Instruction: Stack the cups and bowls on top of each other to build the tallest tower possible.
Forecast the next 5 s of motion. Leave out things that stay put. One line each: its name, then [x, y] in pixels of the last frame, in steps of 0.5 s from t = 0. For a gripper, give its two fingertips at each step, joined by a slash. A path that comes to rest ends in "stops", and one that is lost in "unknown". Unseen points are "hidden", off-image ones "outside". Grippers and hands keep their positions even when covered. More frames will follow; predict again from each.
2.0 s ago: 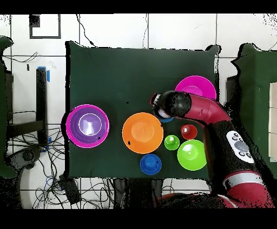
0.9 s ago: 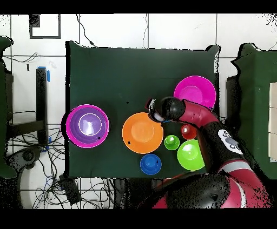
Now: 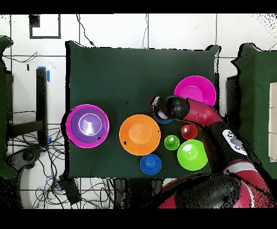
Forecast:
light blue bowl: [164, 112] [169, 106] hidden [174, 92] [165, 94] hidden hidden hidden hidden hidden [90, 123]
large pink bowl: [195, 96] [198, 94] [200, 92] stops
gripper: [157, 103]/[157, 104] [162, 98]/[162, 98] [165, 91]/[165, 91] [164, 85]/[164, 85] [153, 88]/[153, 88] [132, 95]/[132, 95] [117, 102]/[117, 102] [106, 107]/[106, 107] [99, 111]/[99, 111] [89, 116]/[89, 116] [77, 116]/[77, 116]

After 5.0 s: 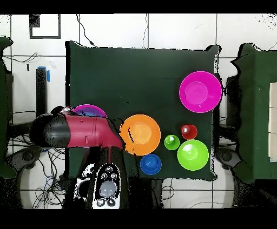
gripper: [78, 116]/[78, 116] [75, 116]/[75, 116] [86, 115]/[86, 115] [95, 109]/[100, 117] [97, 109]/[102, 116] [98, 108]/[103, 116] [122, 103]/[127, 111] [151, 102]/[151, 102] [160, 100]/[160, 100] [160, 96]/[167, 101] [164, 94]/[172, 99]

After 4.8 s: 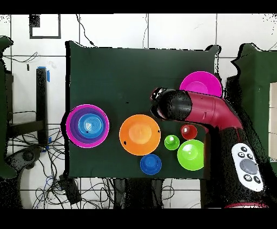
gripper: [162, 95]/[170, 101] [167, 93]/[176, 98] [170, 93]/[179, 96] [170, 95]/[179, 98] [173, 98]/[182, 101] [175, 100]/[184, 103] [178, 100]/[186, 103] [181, 101]/[189, 105] [183, 103]/[191, 107] [181, 107]/[190, 111] [175, 116]/[183, 119]

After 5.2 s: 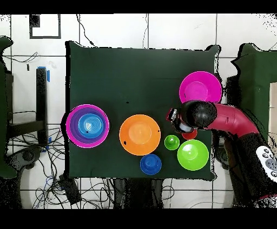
gripper: [172, 118]/[180, 122] [168, 120]/[175, 124] [170, 118]/[177, 121] [177, 116]/[184, 120] [183, 116]/[191, 120] [179, 119]/[187, 123] [177, 121]/[185, 125] [175, 124]/[182, 127] [176, 119]/[184, 123] [179, 118]/[186, 122] [191, 118]/[199, 122]

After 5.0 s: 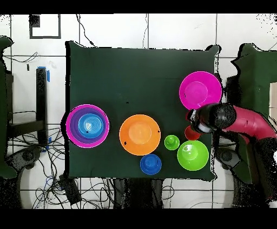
gripper: [191, 118]/[198, 122] [203, 120]/[211, 124] [205, 120]/[213, 125] [201, 124]/[209, 128] [195, 126]/[203, 130] [189, 126]/[196, 130] [183, 125]/[190, 129] [181, 126]/[183, 127] [185, 127]/[186, 127] [189, 124]/[189, 124] [192, 117]/[192, 117]

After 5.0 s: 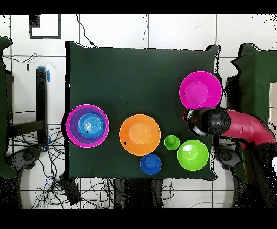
gripper: [192, 118]/[192, 118] [191, 114]/[191, 114] [184, 112]/[184, 112] [166, 110]/[166, 110] [146, 113]/[146, 113] [128, 115]/[128, 115] [112, 118]/[112, 118] [100, 120]/[100, 120] [94, 117]/[94, 117] [93, 111]/[93, 111] [97, 114]/[97, 114]

